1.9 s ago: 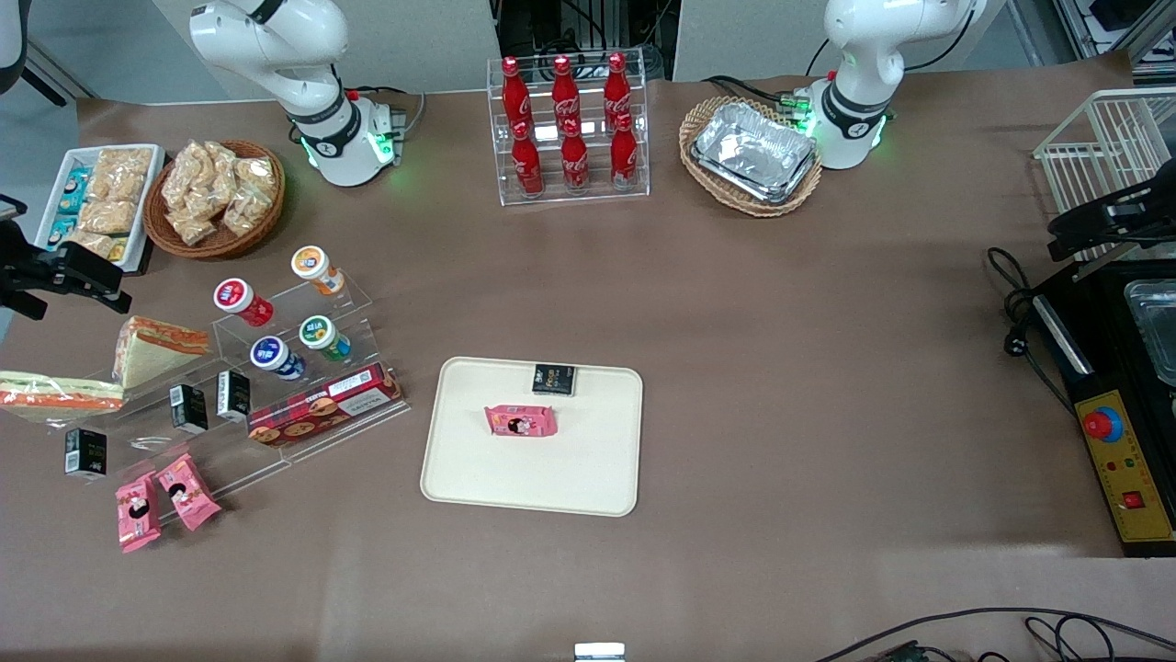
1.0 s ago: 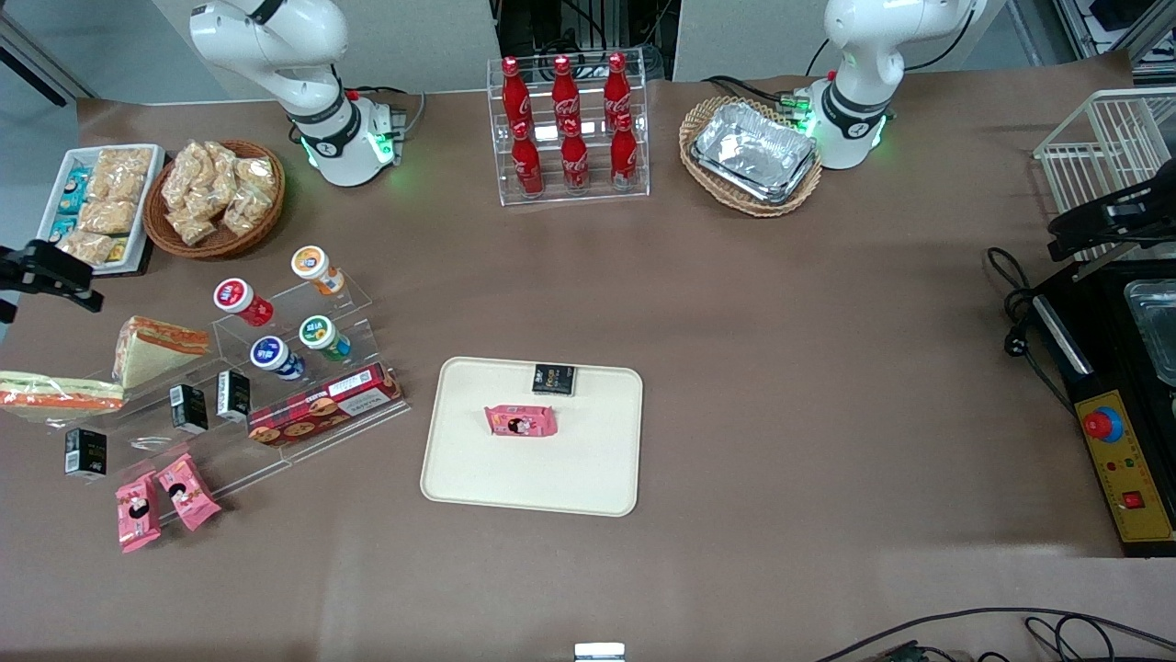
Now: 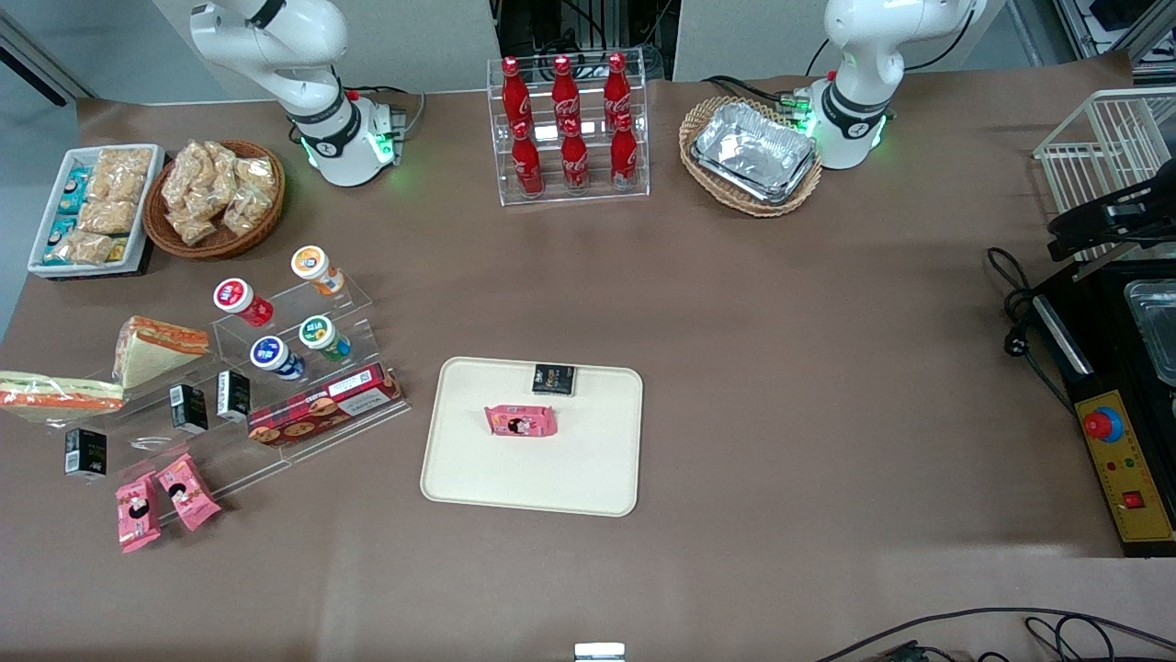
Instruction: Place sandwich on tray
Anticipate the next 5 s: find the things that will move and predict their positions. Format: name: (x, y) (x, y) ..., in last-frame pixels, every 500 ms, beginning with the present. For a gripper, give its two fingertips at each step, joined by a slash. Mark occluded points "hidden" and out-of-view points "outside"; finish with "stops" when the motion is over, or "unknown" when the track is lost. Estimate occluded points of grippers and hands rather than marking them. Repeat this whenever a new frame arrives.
gripper: outside outside outside outside outside/(2, 420) (1, 383)/(18, 427) outside/(7, 428) outside (8, 360)/(25, 403) (19, 372)/(36, 414) (26, 387)/(38, 409)

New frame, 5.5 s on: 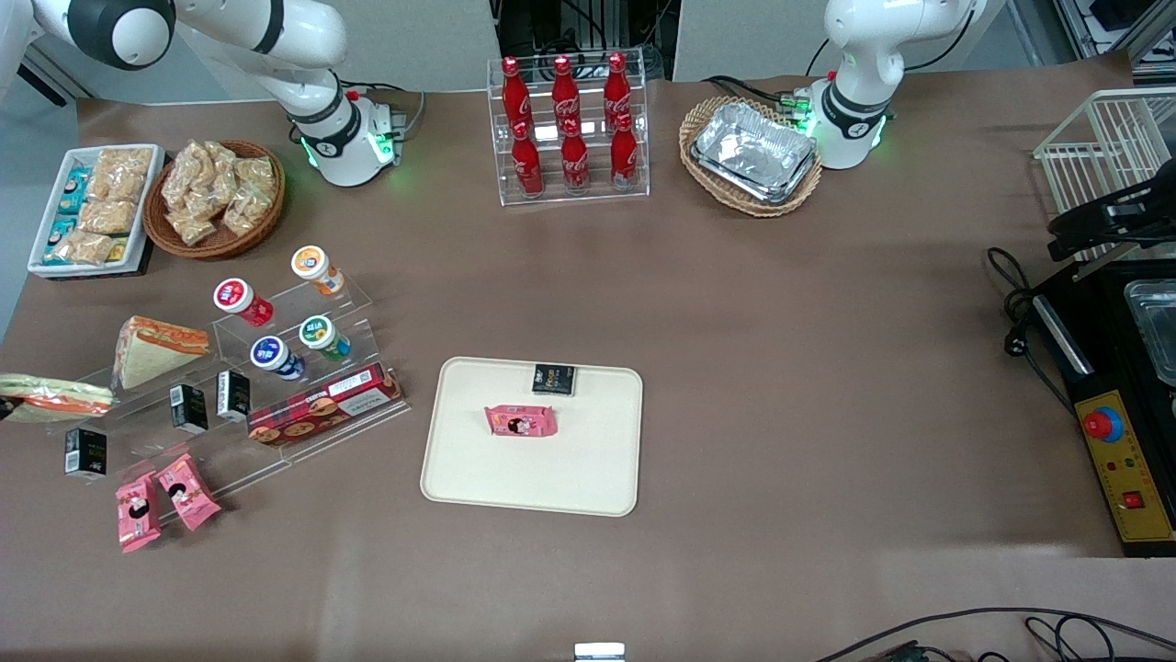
wrapped sandwich with green and orange filling: (48, 397) (48, 416) (144, 456) (312, 491) (467, 484) (518, 463) stops
gripper: (16, 393)/(24, 408) (8, 411)/(12, 420) (125, 450)/(127, 461) (280, 482)/(282, 494) (446, 467)/(449, 479) (491, 450)/(495, 461) (496, 450)/(501, 459) (490, 444)/(505, 473) (477, 444)/(498, 488) (404, 425)/(436, 469) (274, 393)/(326, 421)

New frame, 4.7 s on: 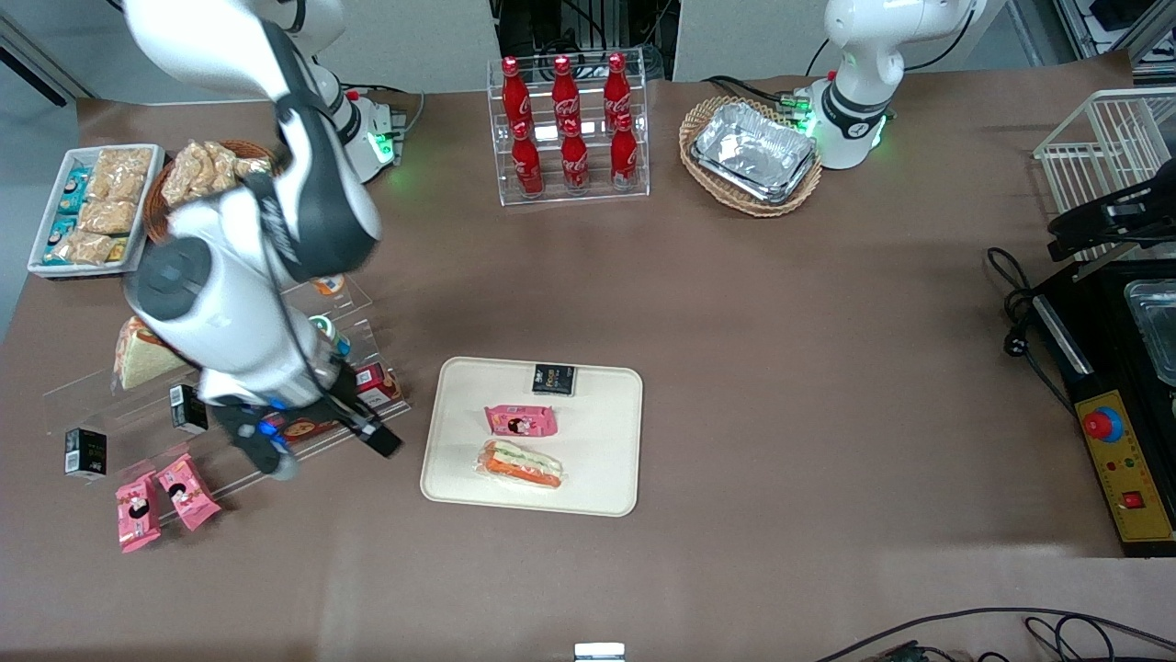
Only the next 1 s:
gripper: (357, 408)/(396, 447) (197, 383)/(260, 401) (55, 373)/(129, 377)

